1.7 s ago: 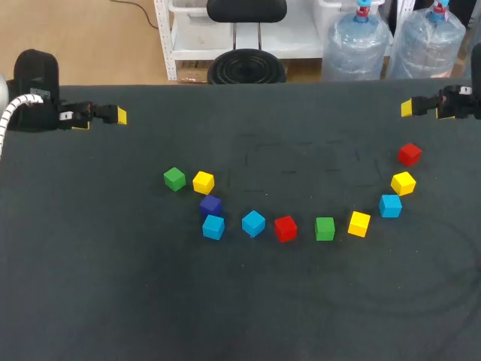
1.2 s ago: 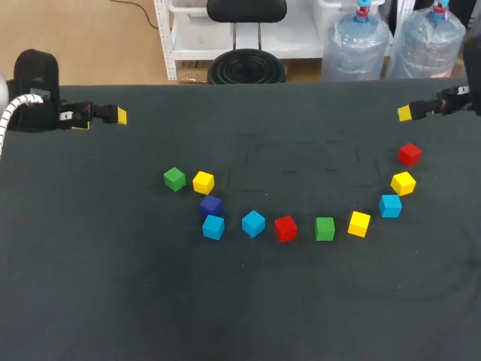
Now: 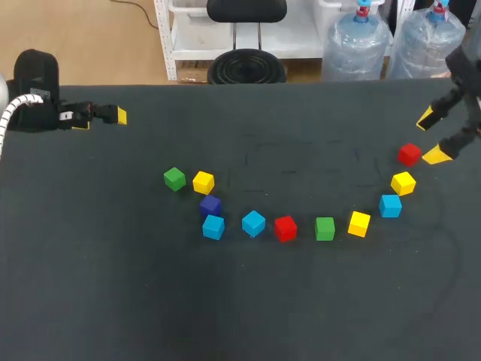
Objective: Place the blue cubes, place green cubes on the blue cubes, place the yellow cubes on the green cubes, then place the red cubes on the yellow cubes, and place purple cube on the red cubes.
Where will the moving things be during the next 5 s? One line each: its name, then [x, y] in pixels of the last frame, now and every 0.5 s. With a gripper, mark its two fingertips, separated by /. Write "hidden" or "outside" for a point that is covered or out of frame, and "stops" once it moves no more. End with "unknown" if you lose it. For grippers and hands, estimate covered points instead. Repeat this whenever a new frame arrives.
robot's left gripper: [87, 124]/[122, 120] [87, 124]/[122, 120] [87, 124]/[122, 120] [88, 122]/[123, 125] [128, 117]/[155, 141] [161, 126]/[169, 164] [209, 128]/[196, 171] [240, 145]/[215, 183] [259, 153]/[235, 188] [257, 157]/[234, 188] [257, 157]/[234, 188]
robot's right gripper: [427, 159]/[422, 128] [423, 157]/[412, 126] stops

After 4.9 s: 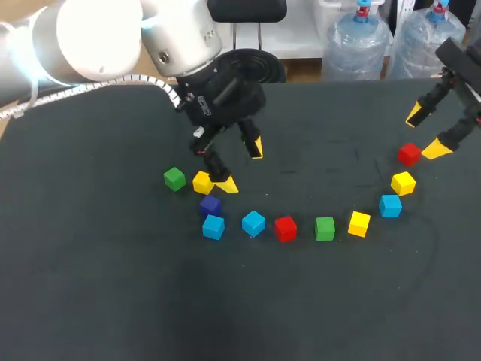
robot's left gripper: [257, 157]/[234, 188] [261, 163]/[236, 194] [275, 180]/[250, 210] [275, 191]/[248, 219] [266, 197]/[240, 226] [266, 202]/[239, 230] [265, 207]/[244, 228] [265, 218]/[255, 229] [264, 213]/[245, 233] [261, 213]/[247, 227] [259, 215]/[250, 224]

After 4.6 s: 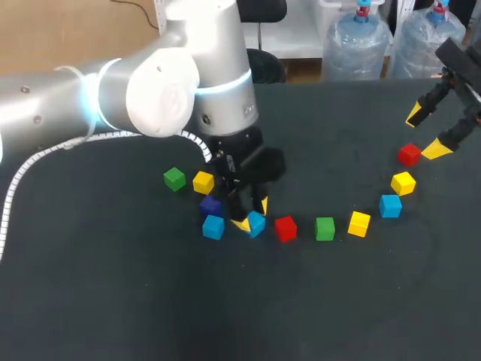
light blue cube: [254, 224] [255, 214] [256, 203] [254, 192] [255, 187] [257, 184] [254, 181] stops
robot's left gripper: [262, 213]/[248, 228] [259, 213]/[250, 222] [259, 192]/[254, 202] [255, 181]/[254, 192] [254, 181]/[253, 192] [258, 174]/[257, 185] [255, 173]/[254, 183] [252, 171]/[251, 181] [251, 171]/[250, 181] [251, 166]/[250, 189] [249, 158]/[248, 188]

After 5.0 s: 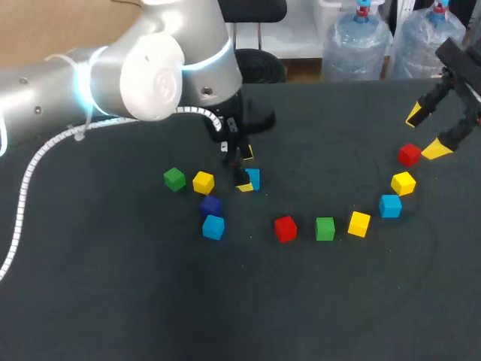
light blue cube: [213, 227] [213, 227] [213, 227] [213, 227] [213, 227] [213, 227] [213, 227] [214, 228] [217, 225] [225, 213] [230, 199]
purple cube: [210, 207] [210, 207] [210, 207] [210, 207] [209, 205] [204, 202] [201, 200] hidden hidden [201, 200] [201, 200]
robot's left gripper: [249, 158]/[248, 188] [238, 165]/[229, 197] [229, 183]/[217, 217] [222, 197]/[213, 233] [219, 210]/[211, 245] [215, 214]/[208, 248] [210, 209]/[203, 243] [211, 220]/[208, 235] [212, 219]/[210, 231] [220, 205]/[218, 217] [226, 191]/[224, 202]

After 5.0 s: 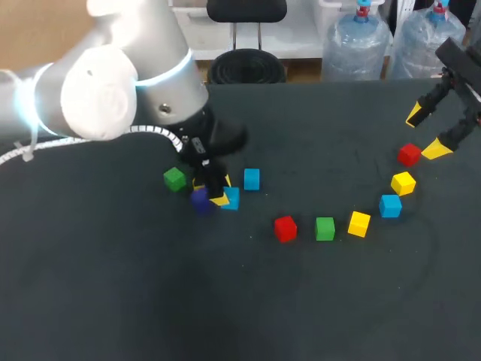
light blue cube: [230, 199] [237, 193] [232, 191] [229, 187] [230, 183] stops
robot's left gripper: [226, 191]/[224, 202] [233, 186]/[231, 196] [230, 182]/[228, 193] [224, 179]/[224, 190] [226, 176]/[226, 187] [226, 174]/[226, 184] [226, 172]/[226, 182] [226, 174]/[226, 184] [227, 174]/[227, 184] [226, 174]/[227, 184] [225, 173]/[225, 188]

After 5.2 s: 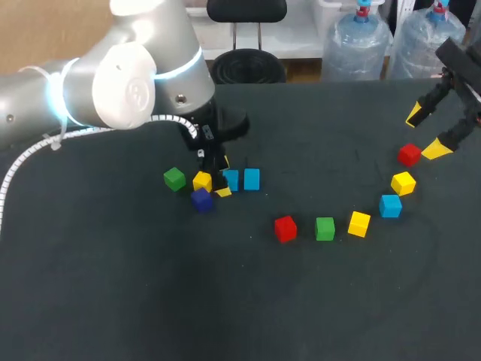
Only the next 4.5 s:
robot's left gripper: [225, 169]/[226, 192] [222, 162]/[223, 190] [212, 157]/[206, 187] [188, 161]/[184, 193] [157, 172]/[170, 203] [148, 177]/[160, 213] [151, 176]/[161, 210] stops
robot's right gripper: [425, 155]/[411, 125] [425, 155]/[411, 125] [425, 155]/[411, 125] [425, 155]/[411, 125] [425, 155]/[411, 125] [425, 155]/[411, 125] [425, 155]/[411, 125] [429, 172]/[410, 140] [422, 190]/[412, 155] [417, 207]/[409, 173]

